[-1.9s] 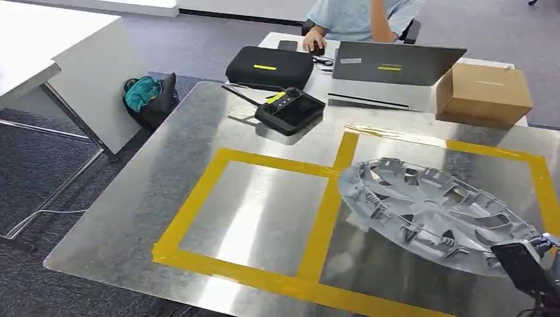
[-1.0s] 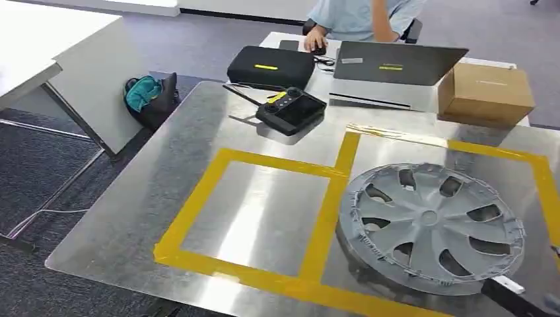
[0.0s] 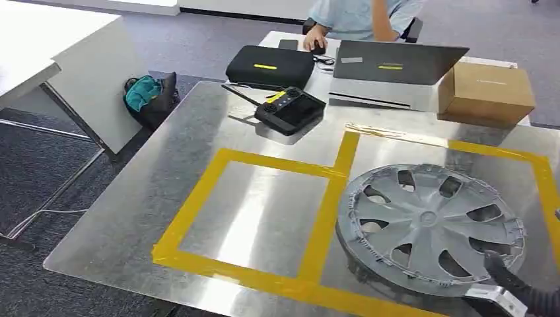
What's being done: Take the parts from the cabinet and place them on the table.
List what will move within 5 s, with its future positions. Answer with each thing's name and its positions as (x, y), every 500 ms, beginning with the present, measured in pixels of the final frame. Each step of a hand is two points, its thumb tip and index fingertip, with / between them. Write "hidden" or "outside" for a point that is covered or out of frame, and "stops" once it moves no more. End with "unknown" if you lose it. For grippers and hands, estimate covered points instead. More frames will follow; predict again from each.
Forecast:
gray wheel cover: (432, 229) (427, 228) (416, 215) (412, 194) (404, 173) (402, 153) (383, 131) (401, 114) (400, 100) (438, 103) (470, 110)
right robot hand: (490, 257)/(557, 213) (485, 258)/(558, 260) (477, 262)/(553, 251) (482, 271)/(541, 235) (491, 278)/(530, 235) (479, 273)/(517, 232) (449, 256)/(481, 220) (343, 212)/(354, 190) (331, 218)/(342, 201) (362, 237)/(368, 229) (382, 261)/(389, 253)
left robot hand: outside outside outside outside outside (174, 311)/(166, 300) (180, 299)/(172, 288) (193, 247)/(185, 233) (204, 247)/(195, 232) (172, 297)/(164, 283) (147, 300)/(137, 284)

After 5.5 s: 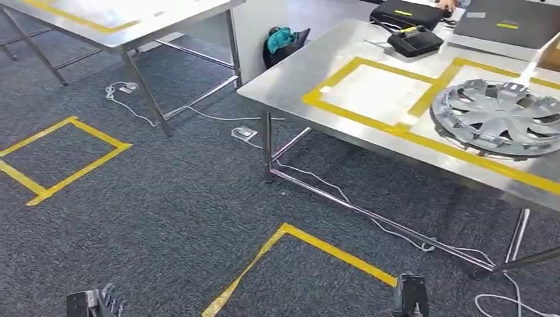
gray wheel cover: (502, 116) (511, 118) (556, 140) (556, 150) hidden hidden hidden hidden hidden hidden hidden
right robot hand: (402, 284)/(409, 277) (406, 287)/(415, 280) (406, 292)/(416, 285) (410, 295)/(420, 288) (406, 293)/(416, 286) (414, 295)/(423, 288) (410, 297)/(419, 290) (413, 296)/(422, 289) (415, 296)/(424, 289) stops
left robot hand: (122, 304)/(110, 285) (123, 311)/(116, 296) (114, 311)/(106, 298) (120, 312)/(116, 299) (115, 314)/(109, 303) (122, 314)/(116, 302) (118, 313)/(113, 301) (122, 312)/(117, 300) (126, 311)/(120, 299) (130, 311)/(122, 298) (133, 311)/(123, 298)

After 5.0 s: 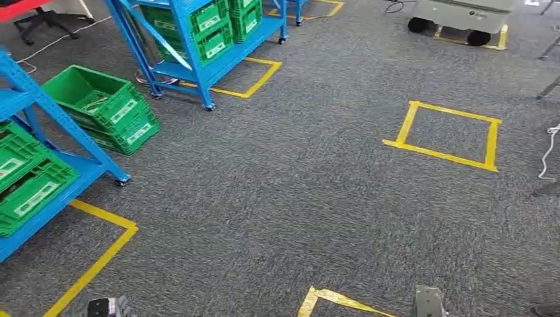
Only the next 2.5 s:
left robot hand: (133, 311)/(123, 298) (130, 311)/(125, 299) (128, 309)/(124, 297) (129, 311)/(125, 299) (122, 312)/(115, 302) (125, 312)/(118, 301)

